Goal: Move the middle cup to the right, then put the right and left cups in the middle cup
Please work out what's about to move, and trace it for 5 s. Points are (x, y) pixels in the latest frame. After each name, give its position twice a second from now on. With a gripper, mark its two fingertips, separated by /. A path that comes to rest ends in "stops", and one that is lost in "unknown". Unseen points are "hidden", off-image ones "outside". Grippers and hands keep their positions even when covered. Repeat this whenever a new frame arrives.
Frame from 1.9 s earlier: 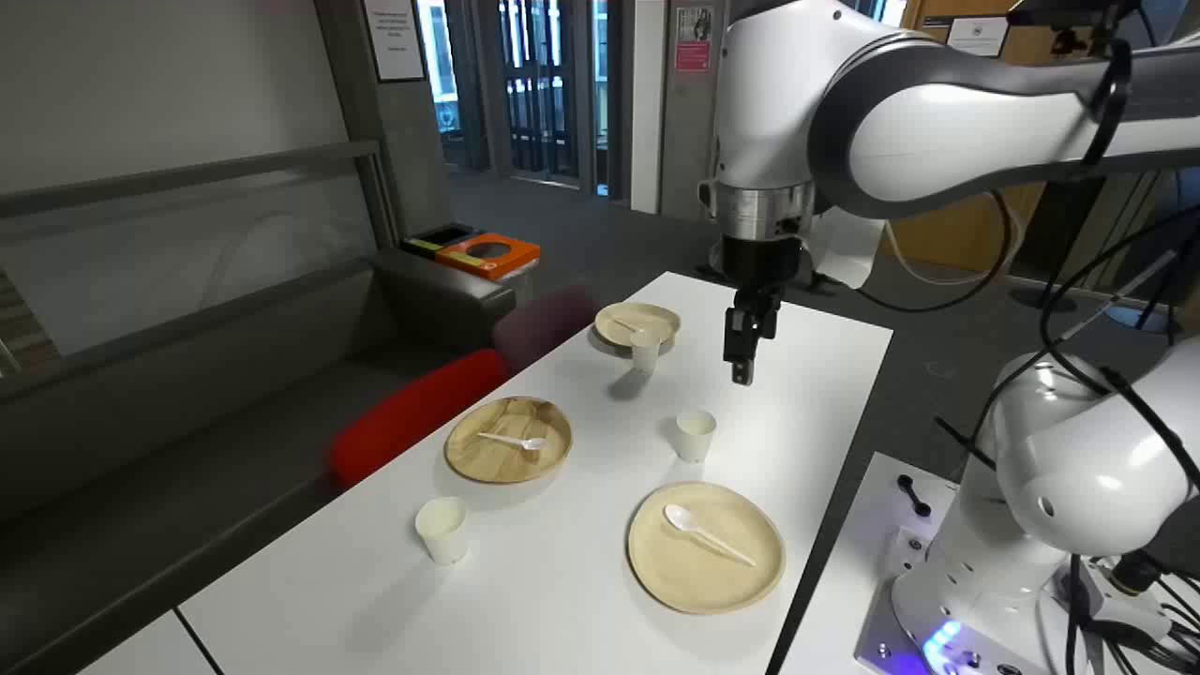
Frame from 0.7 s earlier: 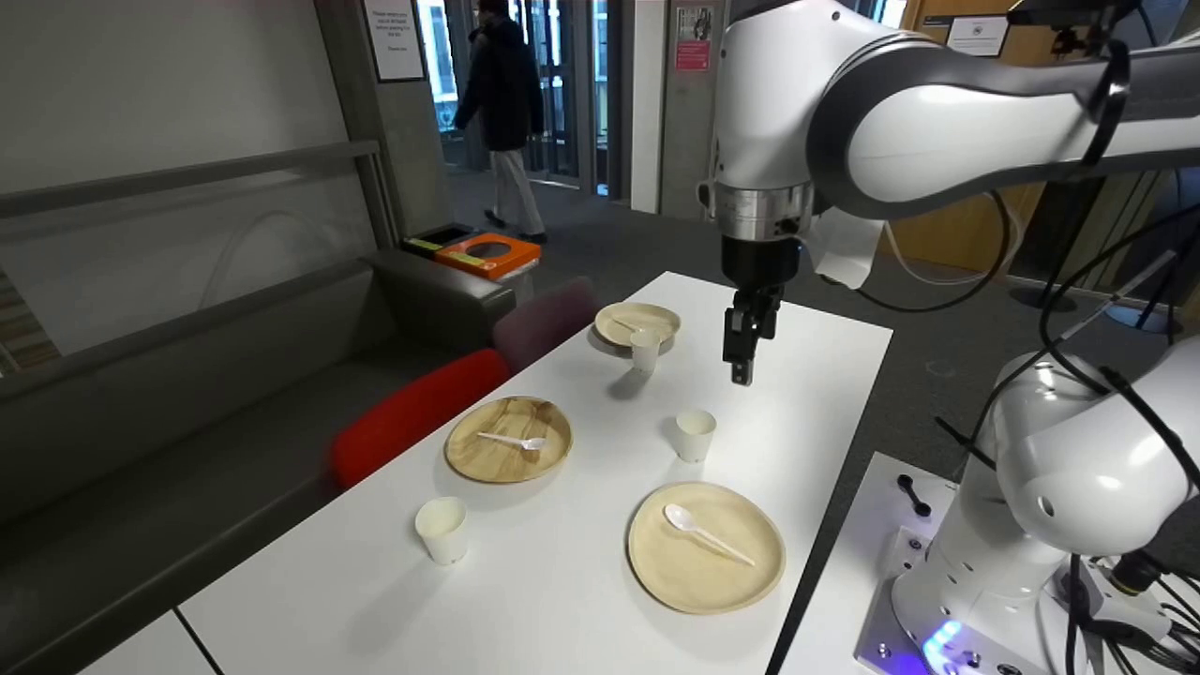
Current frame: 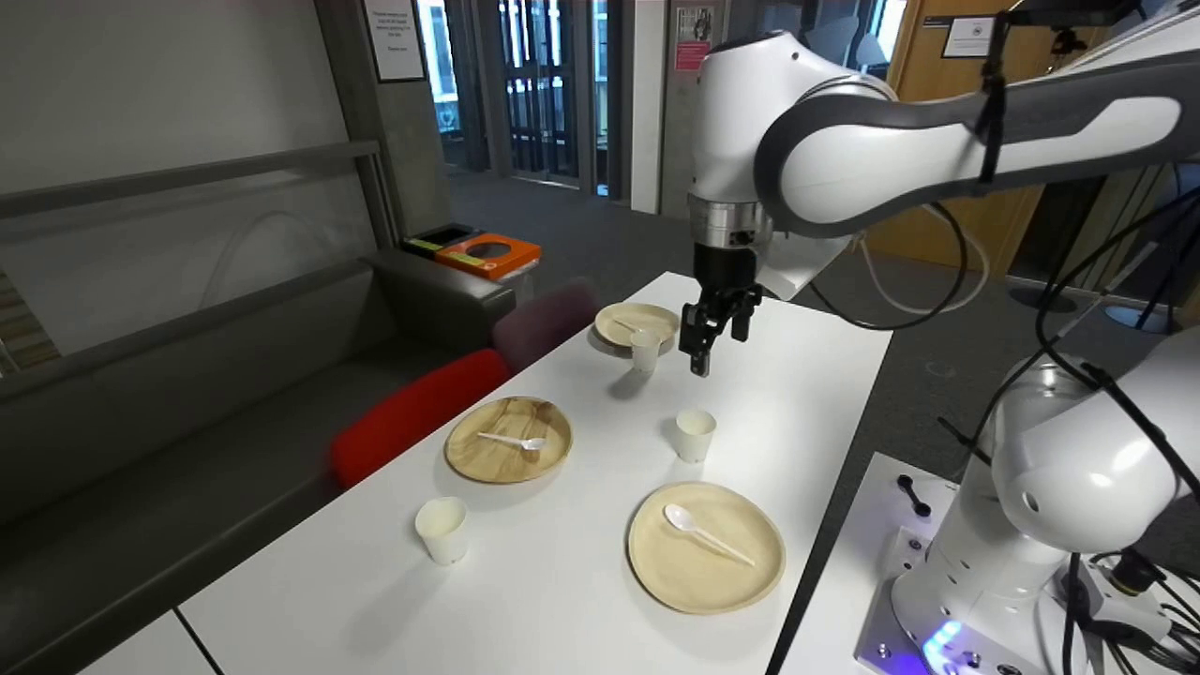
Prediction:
white paper cup: (694, 435) (694, 435) (694, 435) (694, 435) (694, 435) (694, 435) (694, 435) (694, 435) (697, 432) (709, 418) (716, 400)
gripper: (736, 338)/(700, 371) (707, 346)/(672, 372) (720, 377)/(686, 400) (719, 379)/(684, 402) (721, 391)/(687, 415) (716, 413)/(681, 435) (708, 417)/(673, 439) (702, 425)/(668, 447) (695, 437)/(678, 448) (701, 420)/(700, 420) (704, 404)/(703, 404)

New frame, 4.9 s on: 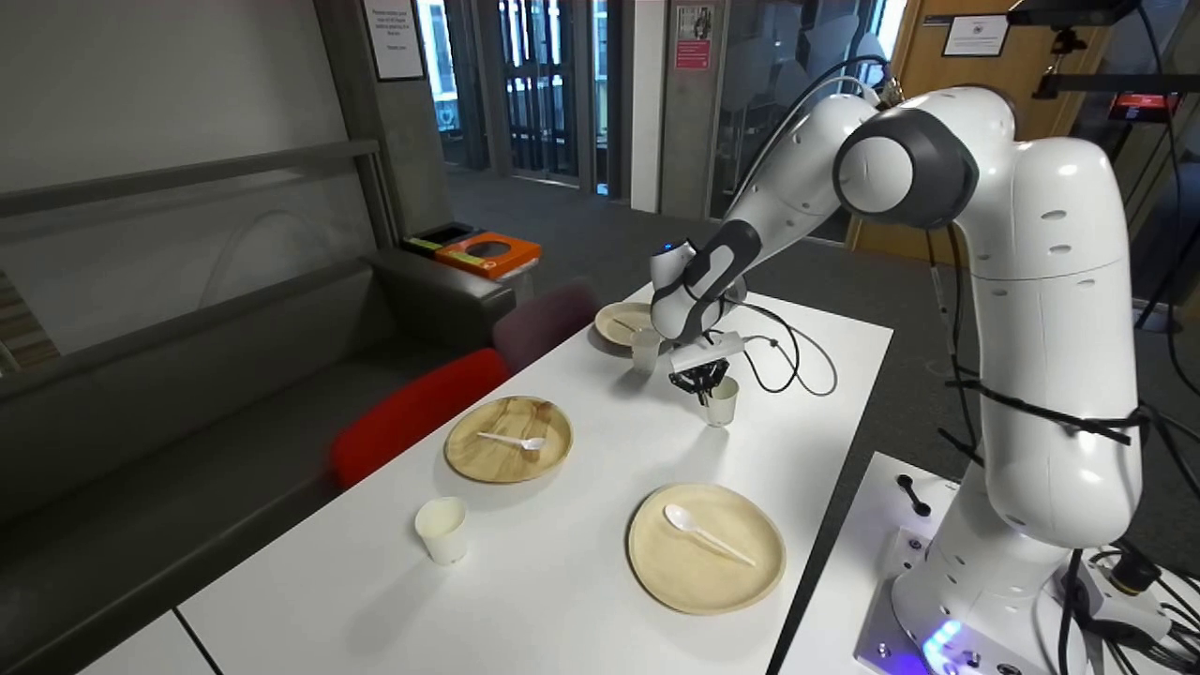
white paper cup: (718, 401) (710, 397) (701, 394) stops
gripper: (708, 404)/(707, 404) (688, 403)/(687, 403) (682, 389)/(681, 389) (691, 388)/(670, 385) (693, 368)/(655, 362) (689, 336)/(650, 337) (679, 324)/(644, 338) (678, 327)/(645, 342) (671, 321)/(642, 339) (655, 328)/(634, 347) (650, 342)/(631, 360)

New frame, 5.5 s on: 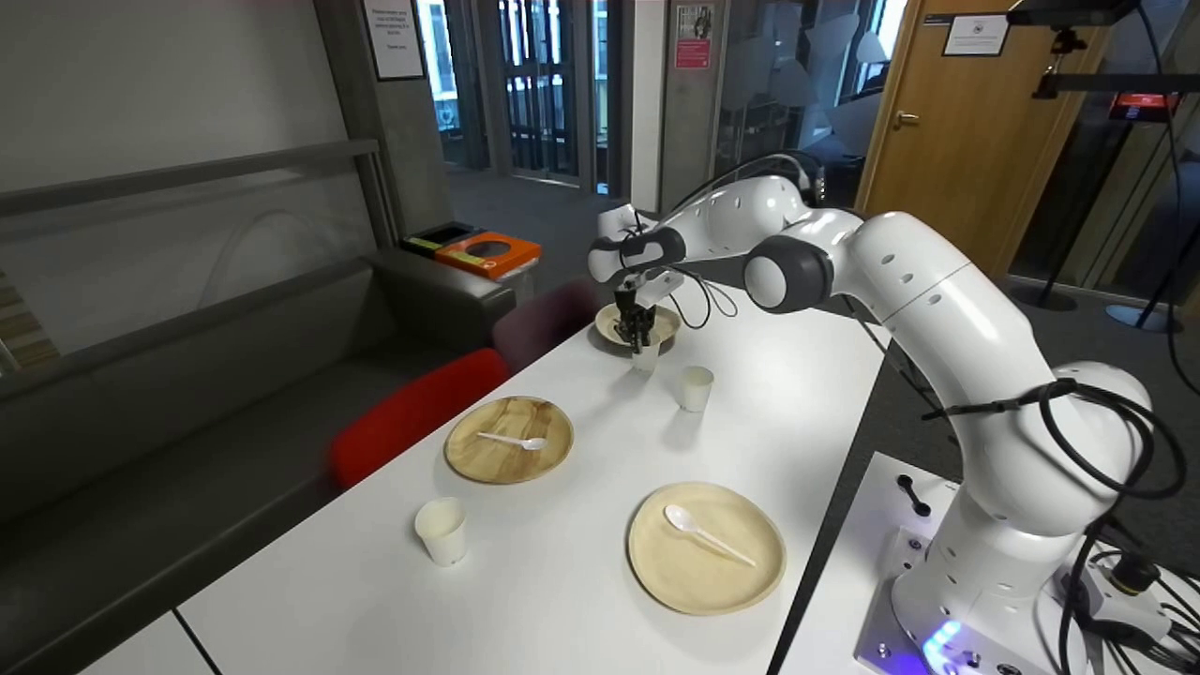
white paper cup: (645, 351) (654, 339) (667, 334) (684, 340) (702, 346) stops
gripper: (648, 347)/(640, 354) (646, 343)/(645, 343) (661, 311)/(660, 312) (677, 301)/(676, 302) (688, 326)/(687, 327) (712, 359)/(711, 359) (708, 337)/(707, 337) (688, 333)/(688, 333) (682, 341)/(681, 341) stops

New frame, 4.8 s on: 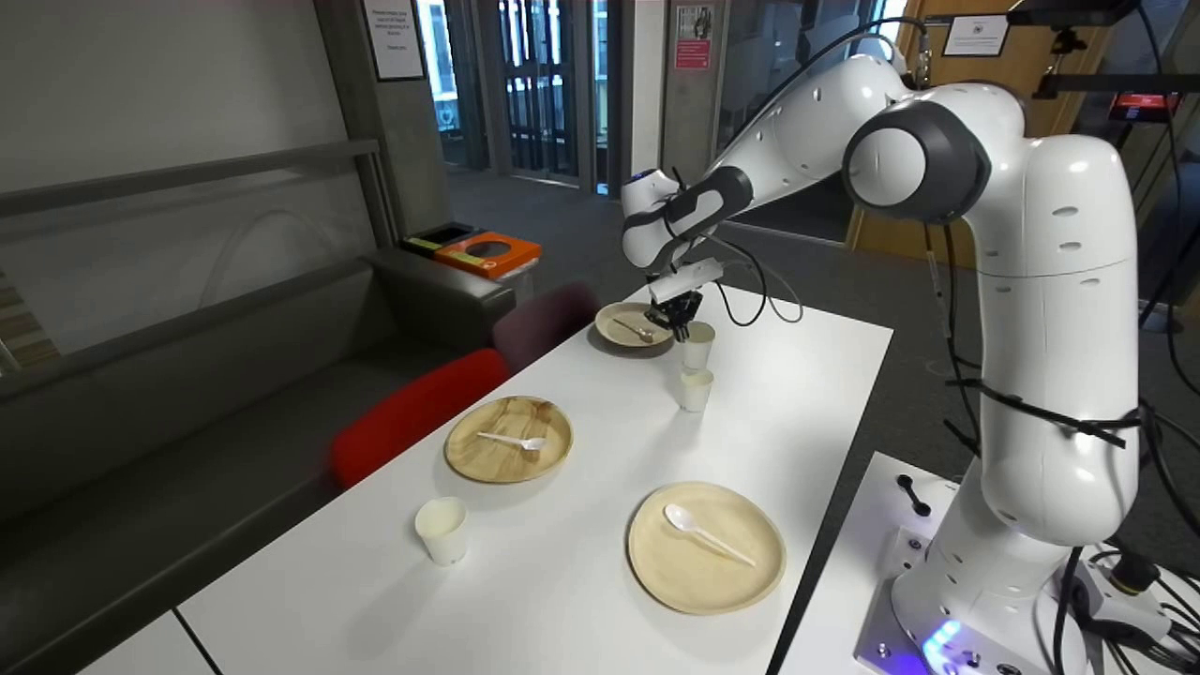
white paper cup: (696, 347) (703, 352) (700, 364) (696, 376) (692, 388) stops
gripper: (684, 340)/(683, 341) (691, 346)/(690, 346) (692, 345)/(686, 349) (702, 336)/(676, 349) (687, 330)/(654, 349) (638, 352)/(599, 369) (620, 392)/(580, 415) (603, 392)/(562, 415) (604, 396)/(563, 420) (559, 429)/(514, 452) (520, 466)/(471, 491)

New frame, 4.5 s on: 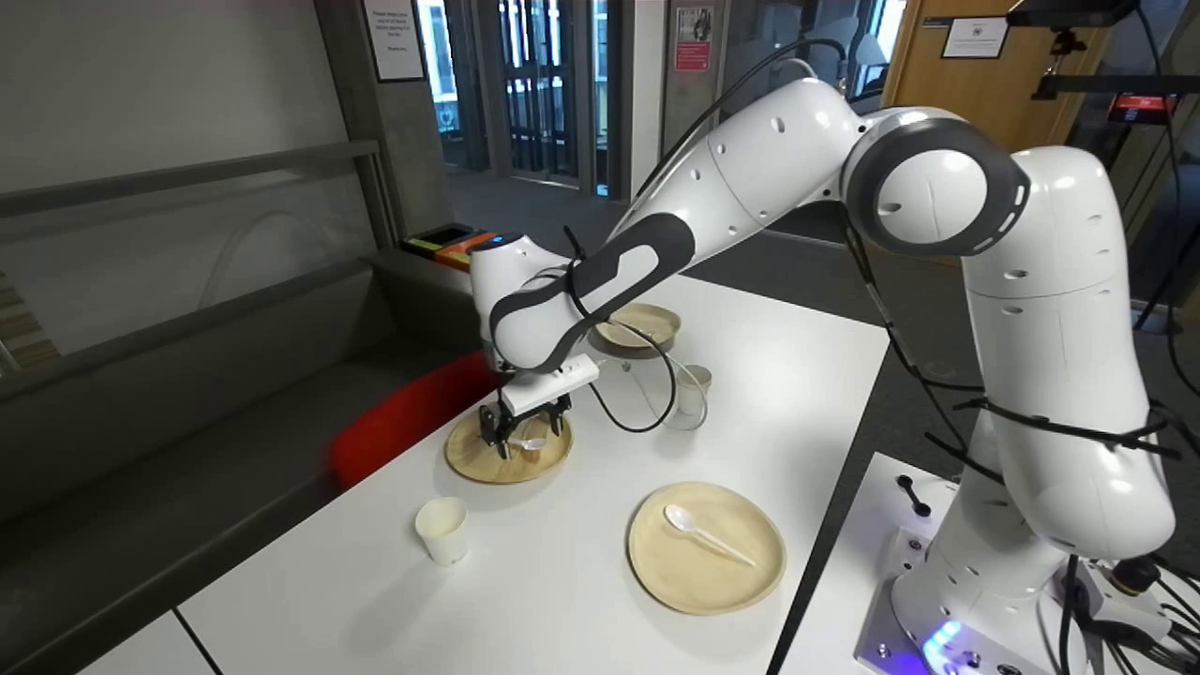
white paper cup: (443, 531) (443, 531) (443, 531) (447, 529) (461, 523) (484, 476) (547, 440) (613, 406) (679, 371) (693, 348) (697, 341)
gripper: (556, 432)/(510, 455) (518, 468)/(469, 493) (504, 486)/(456, 513) (500, 494)/(463, 515) (490, 504)/(481, 509) (501, 465)/(499, 466) (577, 410)/(575, 411) (642, 393)/(640, 393) (697, 372)/(695, 371) (713, 339)/(712, 338) (721, 341)/(720, 340)

